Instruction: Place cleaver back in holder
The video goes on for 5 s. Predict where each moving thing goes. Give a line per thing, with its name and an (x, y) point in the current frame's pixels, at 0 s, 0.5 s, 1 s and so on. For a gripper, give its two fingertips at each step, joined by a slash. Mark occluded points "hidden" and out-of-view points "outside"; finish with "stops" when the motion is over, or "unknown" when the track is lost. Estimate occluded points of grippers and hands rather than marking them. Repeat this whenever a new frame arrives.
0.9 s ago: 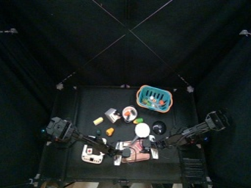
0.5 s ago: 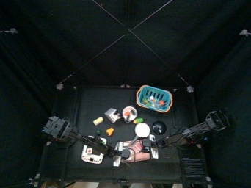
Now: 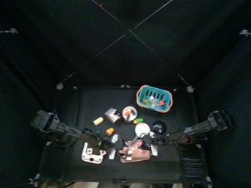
toy cleaver with pink blade: (132, 146) (130, 142) (126, 132) (125, 124) (123, 120) (120, 119) (118, 119) stops
robot's left gripper: (128, 146)/(126, 156) (116, 132)/(114, 143) (104, 125)/(102, 135) (103, 126)/(101, 136) (101, 131)/(98, 140) (101, 130)/(98, 140) (101, 129)/(98, 139) (101, 128)/(99, 138) stops
robot's right gripper: (141, 149)/(141, 146) (139, 143)/(139, 140) (134, 134)/(135, 131) (133, 126)/(134, 123) (130, 122)/(131, 119) (125, 120)/(127, 117) (123, 121)/(125, 119) stops

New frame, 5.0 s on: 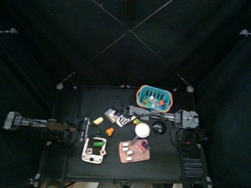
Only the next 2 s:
toy cleaver with pink blade: (117, 117) (115, 117) (113, 116) stops
robot's right gripper: (122, 121)/(124, 119) (120, 121)/(122, 118) (118, 119)/(120, 117) (116, 119)/(117, 116) (114, 119)/(118, 113)

